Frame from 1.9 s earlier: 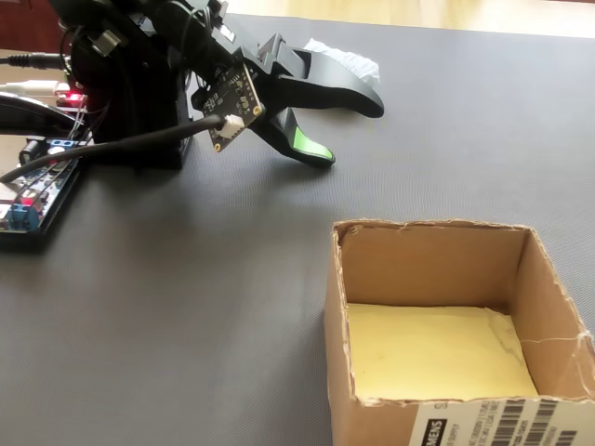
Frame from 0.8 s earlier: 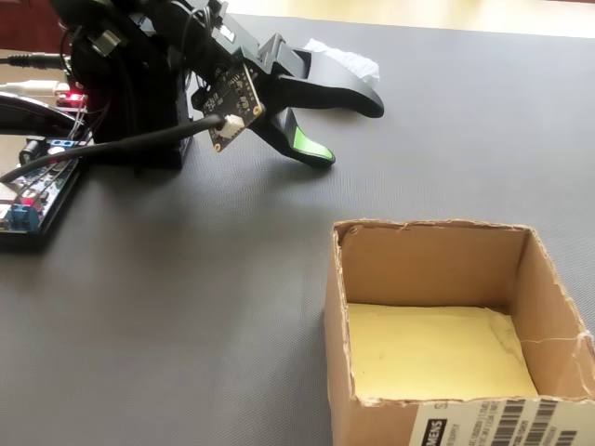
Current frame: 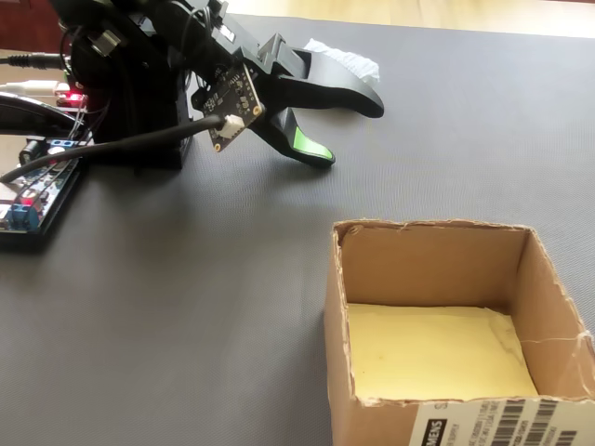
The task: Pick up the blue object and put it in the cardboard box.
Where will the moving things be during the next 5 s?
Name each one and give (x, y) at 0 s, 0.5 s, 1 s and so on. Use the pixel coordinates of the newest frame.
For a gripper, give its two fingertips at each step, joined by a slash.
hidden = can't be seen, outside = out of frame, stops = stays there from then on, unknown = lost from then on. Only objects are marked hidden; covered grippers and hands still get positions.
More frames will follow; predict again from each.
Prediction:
light blue yarn spool: (337, 72) (337, 72) (337, 72) (337, 72) (337, 72) (337, 72) (337, 72) (341, 72) (350, 73) (349, 79) (368, 82)
black robot gripper: (331, 162)/(380, 112) (331, 162)/(380, 112) (326, 146)/(368, 91) (321, 130)/(356, 70) (312, 119)/(344, 57) (302, 99)/(339, 42) (304, 91)/(348, 43) (313, 95)/(356, 55) (326, 94)/(363, 58) (327, 100)/(363, 62) (349, 104)/(388, 62)

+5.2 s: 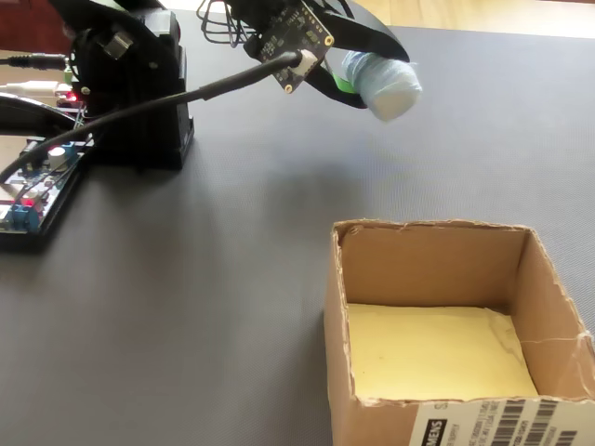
light blue yarn spool: (382, 82) (401, 113) (421, 143) (434, 187) (422, 281) (414, 337) stops
black robot gripper: (366, 104)/(406, 61) (382, 137)/(427, 96) (397, 170)/(447, 132) (411, 198)/(465, 160) (423, 210)/(472, 160) (440, 181)/(485, 117) (463, 89)/(509, 8) (390, 112)/(436, 50) (345, 147)/(393, 97) (332, 156)/(379, 110) (332, 156)/(379, 110)

